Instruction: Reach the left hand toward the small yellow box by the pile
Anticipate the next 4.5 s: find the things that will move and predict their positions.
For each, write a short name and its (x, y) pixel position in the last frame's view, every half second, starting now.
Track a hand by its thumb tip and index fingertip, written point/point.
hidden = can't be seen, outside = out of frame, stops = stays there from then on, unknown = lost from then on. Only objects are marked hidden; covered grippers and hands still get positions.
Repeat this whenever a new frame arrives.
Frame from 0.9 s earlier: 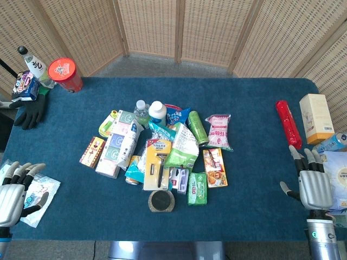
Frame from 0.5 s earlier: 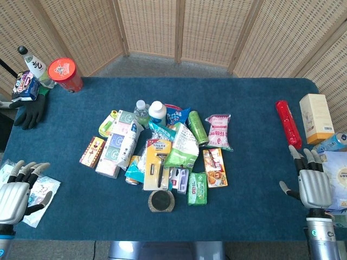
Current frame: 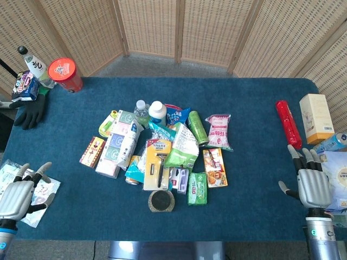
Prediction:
small yellow and red box: (93, 152) (93, 152) (93, 152) (92, 151) (92, 149) (91, 148) (91, 148) (92, 148) (93, 148) (85, 141)
left robot hand: (53, 194)/(50, 164) (68, 188)/(68, 161) (83, 187)/(84, 160) (88, 182)/(88, 155) (74, 171)/(70, 143) (67, 165)/(63, 137) (77, 163)/(74, 136) (89, 162)/(85, 136) (91, 161)/(90, 140) (83, 156)/(82, 138)
right robot hand: (280, 182)/(289, 146) (280, 183)/(289, 146) (285, 185)/(296, 148) (285, 187)/(297, 149) (284, 188)/(295, 151) (283, 190)/(295, 152) (284, 192)/(296, 155) (284, 195)/(297, 158) stops

